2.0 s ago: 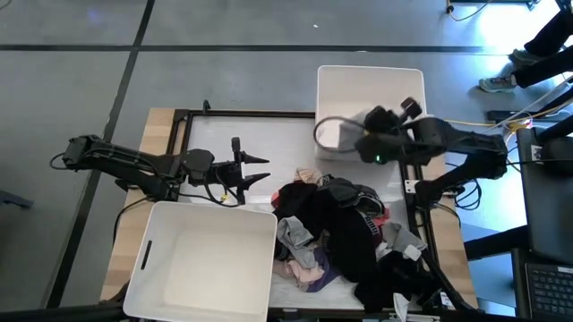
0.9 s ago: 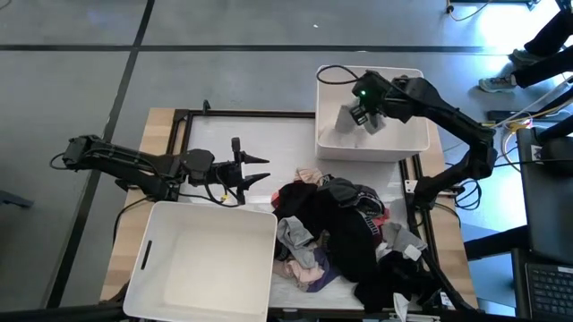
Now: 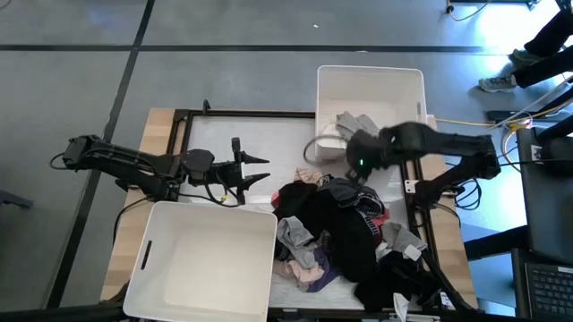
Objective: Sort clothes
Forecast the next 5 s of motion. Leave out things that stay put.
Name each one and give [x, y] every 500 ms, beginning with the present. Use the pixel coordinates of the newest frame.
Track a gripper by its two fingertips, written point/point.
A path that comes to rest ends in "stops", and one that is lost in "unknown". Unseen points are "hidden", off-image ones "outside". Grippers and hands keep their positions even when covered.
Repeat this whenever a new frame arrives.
white sock: [400, 307] [400, 307] [400, 307] hidden hidden hidden hidden hidden hidden [386, 210] [374, 187]
black garment with white tag: [392, 281] [392, 281] [392, 281] [392, 281] [392, 281] [392, 281] [392, 281] [393, 277] [393, 270] [394, 262] [392, 249]
robot's right gripper: [355, 166]/[364, 155] [370, 222]/[379, 211] [383, 270]/[395, 262] [388, 305]/[399, 294] [385, 305]/[394, 294] [393, 312]/[401, 300] [399, 309]/[402, 304] [403, 296]/[403, 296] [378, 259]/[378, 259] [370, 220]/[371, 219] [371, 166]/[371, 166]

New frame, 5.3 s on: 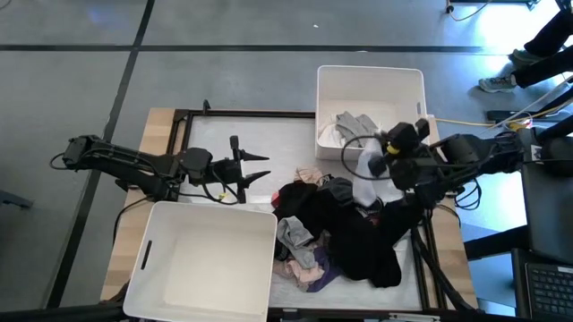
white sock: [367, 173] [383, 132] [381, 129] [371, 132] [363, 133] stops
black beanie: [352, 248] [352, 248] [352, 248] [352, 248] [352, 248] [352, 248] [351, 250] [349, 257] [347, 266] [347, 267] [343, 259]
black garment with white tag: [391, 241] [391, 241] [391, 241] [391, 241] [391, 241] [391, 242] [390, 246] [389, 258] [392, 270] stops
dark gray underwear: [351, 195] [351, 195] [351, 195] [351, 195] [351, 195] [351, 195] [351, 196] [354, 201] [358, 206] [355, 204] [337, 190]
black garment: [304, 205] [304, 205] [304, 205] [304, 205] [304, 205] [304, 205] [304, 205] [305, 206] [306, 207] [304, 206] [290, 201]
purple garment: [323, 271] [323, 271] [323, 271] [323, 271] [323, 271] [323, 271] [323, 271] [320, 273] [315, 275] stops
robot's right gripper: [375, 134]/[376, 133] [404, 83]/[405, 82] [396, 76]/[397, 76] [381, 89]/[394, 84] [372, 137]/[383, 130] [371, 192]/[381, 184] [387, 201]/[397, 195] [366, 246]/[375, 240] [373, 274]/[383, 268] [388, 237]/[398, 230] [357, 233]/[364, 224]

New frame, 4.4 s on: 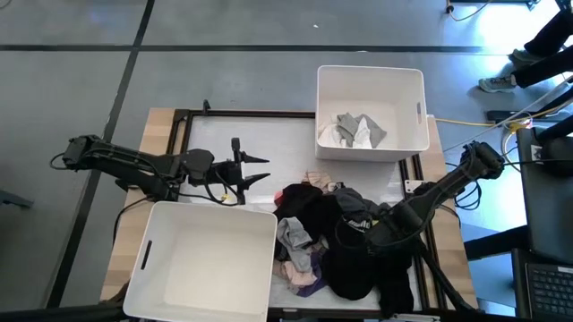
gray and white sock: hidden hidden hidden hidden hidden hidden [397, 244] [397, 244] [397, 244] [395, 241] [381, 228]
black beanie: [347, 268] [344, 261] [341, 256] [341, 256] [335, 255] [328, 254] stops
black garment with white tag: [394, 275] [391, 272] [389, 270] [389, 270] [380, 268] [371, 265] [364, 264] stops
dark gray underwear: [359, 207] [341, 193] [327, 182] stops
peach garment: [319, 182] [302, 174] [289, 168] [281, 166] stops
black garment: [306, 207] [293, 202] [283, 198] stops
robot's right gripper: [390, 245]/[401, 238] [366, 242]/[374, 233] [332, 207]/[339, 197] [358, 231]/[365, 221] [396, 257]/[402, 246] [354, 257]/[357, 244] [327, 249]/[329, 237] [374, 247]/[379, 235] [399, 254]/[404, 243] [395, 251]/[399, 242] [403, 244]/[404, 242]

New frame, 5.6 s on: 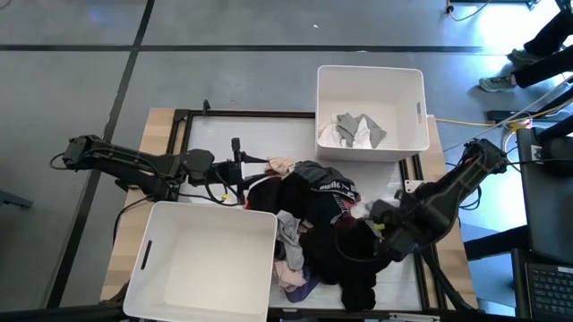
gray and white sock: [365, 211] [370, 177] [376, 143] [380, 120] [384, 139] stops
light gray garment: [289, 238] [289, 238] [289, 238] [289, 238] [289, 238] [289, 238] [289, 238] [292, 233] [299, 219] [305, 206] [328, 172]
robot's right gripper: [378, 223]/[378, 222] [360, 159]/[361, 158] [370, 120]/[372, 118] [375, 112]/[384, 107] [329, 161]/[338, 147] [309, 221]/[311, 205] [287, 233]/[287, 217] [282, 228]/[282, 217] [285, 219]/[285, 218] [305, 202]/[305, 201] [334, 162]/[334, 161]

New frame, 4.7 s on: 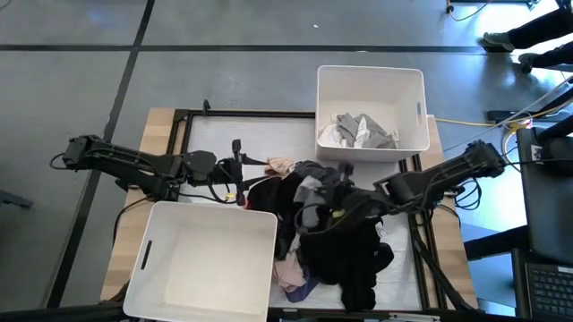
light gray garment: [308, 200] [341, 153] [356, 114] [359, 117] [362, 121] stops
robot's right gripper: [314, 190]/[314, 189] [348, 141]/[349, 140] [372, 98]/[373, 98] [376, 90]/[377, 89] [362, 106]/[372, 99] [341, 150]/[347, 139] [331, 210]/[333, 195] [318, 247]/[317, 232] [316, 253]/[315, 239] [316, 244]/[316, 243] [313, 230]/[313, 229]

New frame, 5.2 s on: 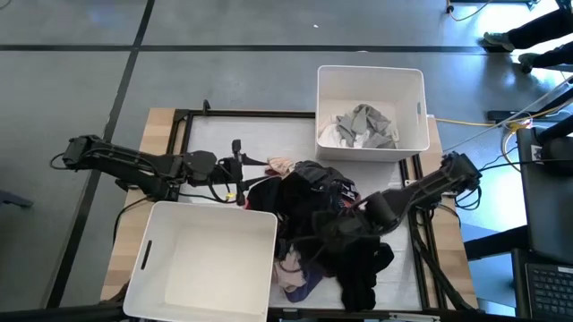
black beanie: [322, 241] [338, 181] [355, 121] [366, 99] [359, 114] [353, 125] stops
robot's right gripper: [315, 213]/[315, 213] [340, 139]/[340, 139] [372, 69]/[373, 69] [384, 38]/[384, 37] [363, 83]/[364, 83] [359, 107]/[359, 106] [354, 113]/[365, 101] [343, 158]/[351, 144] [348, 218]/[354, 202] [358, 251]/[364, 233] [370, 247]/[376, 230]

